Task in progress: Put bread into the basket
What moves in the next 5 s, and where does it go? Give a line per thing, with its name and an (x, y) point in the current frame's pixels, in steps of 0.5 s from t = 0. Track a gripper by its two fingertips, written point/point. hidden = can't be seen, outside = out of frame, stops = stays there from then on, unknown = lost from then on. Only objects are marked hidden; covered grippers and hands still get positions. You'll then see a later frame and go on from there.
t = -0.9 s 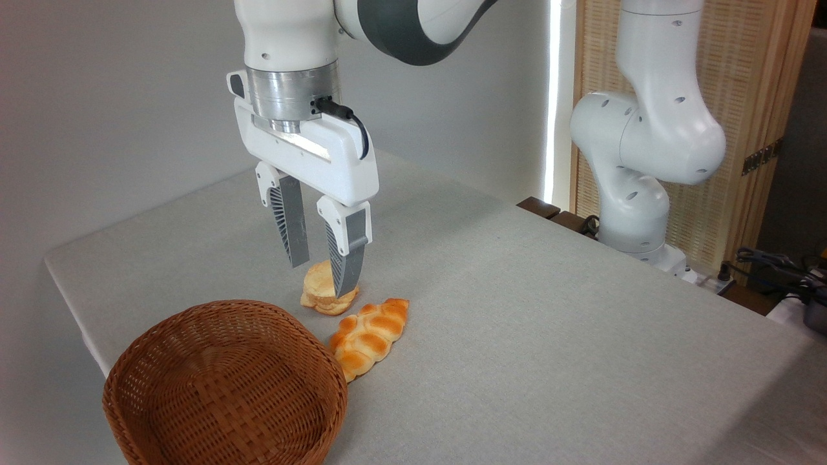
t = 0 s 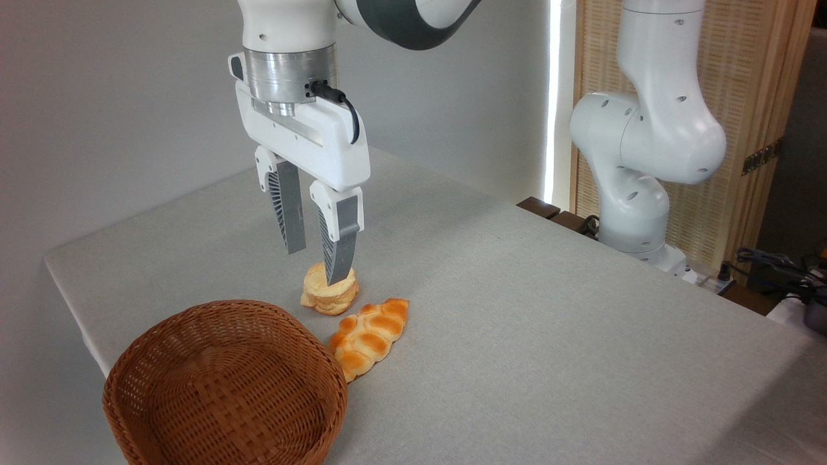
white gripper with gray fingers: (296, 251)/(337, 282) (296, 251)/(336, 280) (298, 252)/(340, 283) (304, 248)/(344, 278) (314, 245)/(348, 275) (321, 259)/(348, 288) (321, 268)/(346, 297) (320, 271)/(345, 300) (322, 273)/(346, 301) (322, 273)/(346, 301) (327, 279)/(340, 292)

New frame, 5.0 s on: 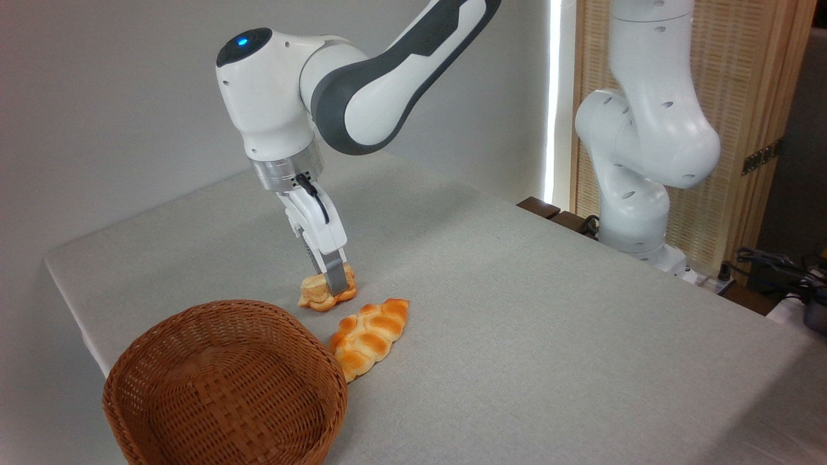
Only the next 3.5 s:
round pale bread roll: (328, 287) (328, 278) (277, 280) (240, 295) (224, 309) (242, 363) (253, 395) (253, 395)
white gripper with gray fingers: (327, 279)/(340, 292) (327, 269)/(340, 282) (276, 267)/(294, 283) (241, 281)/(260, 298) (226, 294)/(248, 315) (246, 279)/(280, 307) (270, 265)/(312, 296) (293, 256)/(336, 284)

